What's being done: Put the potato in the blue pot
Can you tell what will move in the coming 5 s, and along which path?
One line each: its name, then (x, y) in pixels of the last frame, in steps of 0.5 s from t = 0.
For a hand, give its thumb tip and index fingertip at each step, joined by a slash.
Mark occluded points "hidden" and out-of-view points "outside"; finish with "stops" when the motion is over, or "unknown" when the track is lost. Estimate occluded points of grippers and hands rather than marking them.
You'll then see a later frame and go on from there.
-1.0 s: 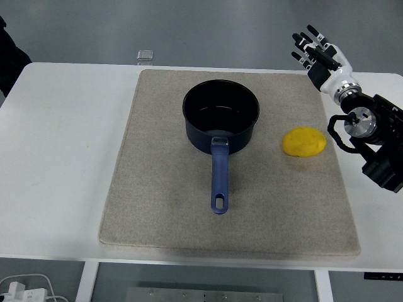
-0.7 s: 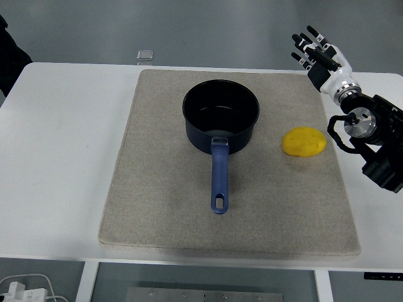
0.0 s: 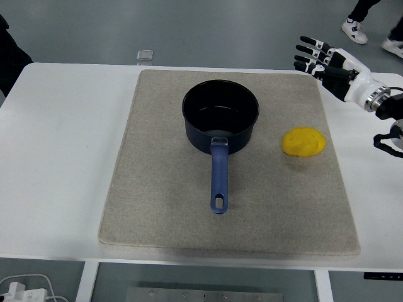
yellow potato: (303, 142) (303, 142) (303, 142) (303, 142) (303, 142) (304, 143) (308, 131) (297, 96) (260, 87) (228, 86) (219, 95)
black and white robot hand: (295, 64)/(301, 38) (303, 102)/(303, 66) (299, 141)/(295, 102) (302, 149)/(297, 109) (300, 155)/(297, 116) (298, 152)/(293, 126) (300, 140)/(297, 114) (290, 105)/(287, 78) (253, 96)/(248, 70) (221, 95)/(216, 69) (212, 103)/(208, 78)

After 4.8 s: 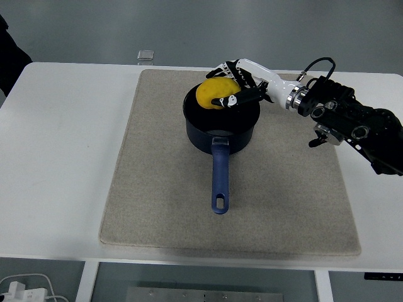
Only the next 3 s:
yellow potato: (219, 93) (220, 99) (215, 123) (223, 122) (226, 119) stops
black and white robot hand: (212, 101)/(207, 76) (213, 107)/(210, 82) (217, 102)/(215, 62) (229, 93)/(229, 51) (260, 68)/(273, 36) (284, 55)/(300, 30) (300, 48)/(315, 28)

